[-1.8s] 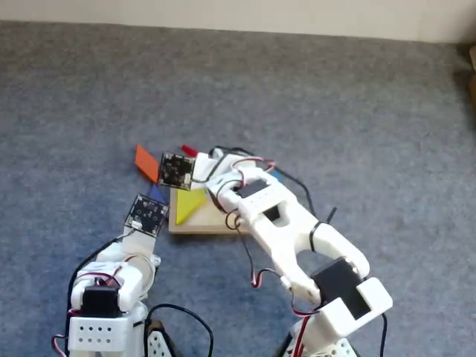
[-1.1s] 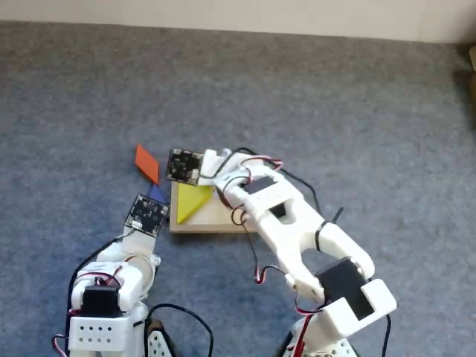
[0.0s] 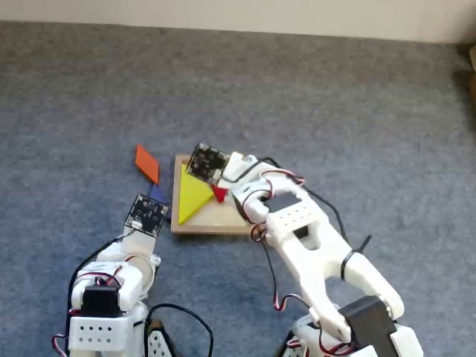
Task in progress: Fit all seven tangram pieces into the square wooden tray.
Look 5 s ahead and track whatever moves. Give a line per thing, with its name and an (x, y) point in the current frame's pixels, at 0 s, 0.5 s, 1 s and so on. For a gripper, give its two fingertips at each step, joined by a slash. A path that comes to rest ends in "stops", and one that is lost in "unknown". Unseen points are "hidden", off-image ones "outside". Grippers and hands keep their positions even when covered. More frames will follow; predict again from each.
square wooden tray: (216, 195) (216, 195) (216, 195) (216, 195) (216, 195) (221, 195) (230, 196) (235, 197) stops
large yellow triangle: (192, 194) (192, 194) (192, 194) (192, 194) (192, 194) (197, 195) (206, 197) (211, 198) stops
large red triangle: (226, 182) (226, 182) (226, 182) (223, 179) (220, 174) (223, 173) (230, 174) stops
green square: hidden (269, 211) (269, 211) (269, 211) (269, 211) (274, 210) (283, 209) (289, 208) hidden (289, 209) (289, 211)
small tan triangle: hidden (269, 232) (269, 232) (269, 232) (269, 232) (275, 233) (284, 235) (289, 236) hidden (289, 236) (289, 236)
right gripper: (235, 193)/(247, 174) (243, 185)/(259, 173) (246, 193)/(258, 185) (241, 192)/(249, 188) (239, 184)/(246, 180) (244, 182)/(251, 179) (254, 185)/(261, 181) (254, 188)/(262, 184) (248, 189)/(256, 185) (272, 188)/(287, 183) (275, 193)/(298, 188)

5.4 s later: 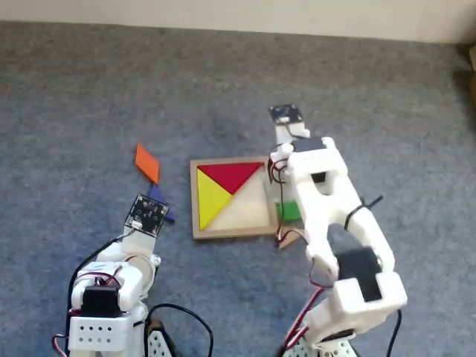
green square: (289, 211) (290, 205) (295, 201) (272, 191) (269, 193) (257, 196) hidden hidden (251, 199) stops
right gripper: (276, 196)/(300, 191) (278, 205)/(303, 200) (284, 201)/(307, 198) (263, 195)/(283, 184) (258, 198)/(278, 187) (246, 201)/(266, 188) (244, 201)/(264, 187) (249, 195)/(270, 182) (271, 181)/(293, 172) (275, 185)/(294, 179) (269, 191)/(283, 185)

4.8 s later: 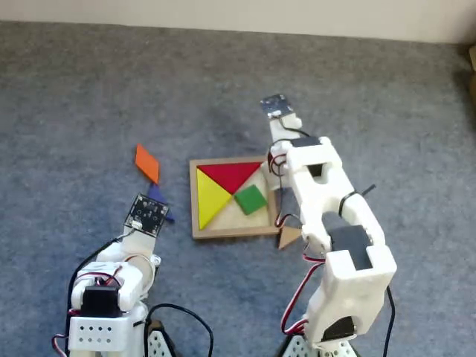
green square: (251, 199) hidden hidden hidden (251, 199) (251, 199) (245, 203) (241, 206) hidden (239, 212) (236, 213)
small light blue triangle: hidden hidden hidden hidden (230, 219) (230, 219) (223, 222) (217, 224) stops
right gripper: (275, 185)/(290, 181) (259, 199)/(272, 192) (243, 213)/(254, 204) (231, 223)/(241, 211) (225, 227)/(235, 211) (248, 209)/(261, 199) (238, 214)/(246, 207) (227, 223)/(233, 217) (237, 216)/(243, 211) (250, 210)/(257, 205) (247, 213)/(253, 208)

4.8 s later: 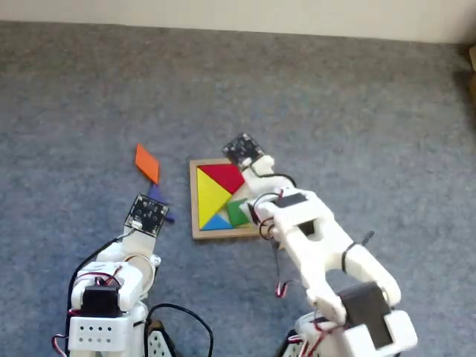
green square: (239, 212) (230, 216) (226, 217) stops
small light blue triangle: (217, 224) (210, 225) stops
right gripper: (251, 213)/(257, 208) (241, 214)/(247, 209) (253, 206)/(260, 201) (273, 197)/(282, 196) (279, 200)/(291, 204) (275, 211)/(295, 220) (278, 206)/(298, 218) (277, 216)/(297, 231) (280, 227)/(299, 241) (281, 231)/(298, 242) (281, 232)/(294, 244)

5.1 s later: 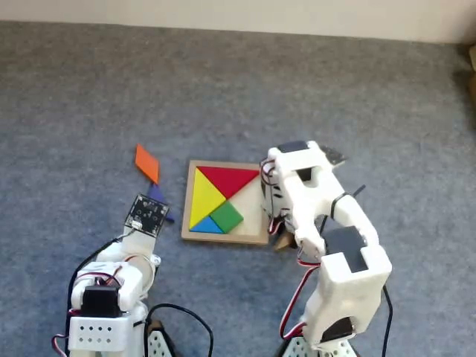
small tan triangle: (285, 239) (282, 230) (271, 206) (257, 200) (252, 200) (245, 201) (245, 199) (245, 201) (245, 202) (247, 198) (243, 203)
right gripper: (281, 233)/(293, 245) (279, 222)/(291, 232) (266, 200)/(279, 206) (251, 195)/(264, 198) (245, 195)/(259, 198) (237, 197)/(253, 199) (235, 192)/(250, 194) (234, 199)/(242, 199) (233, 201)/(241, 201) (249, 188)/(257, 189) (239, 200)/(246, 200)

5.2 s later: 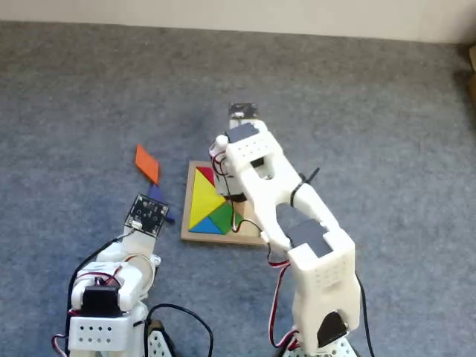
right gripper: (236, 202)/(243, 202) (231, 201)/(238, 200) (239, 198)/(248, 198) (261, 214)/(270, 215) (283, 230)/(292, 231) (291, 220)/(297, 220) (295, 231)/(302, 232) (293, 246)/(300, 247) (290, 248)/(297, 249) stops

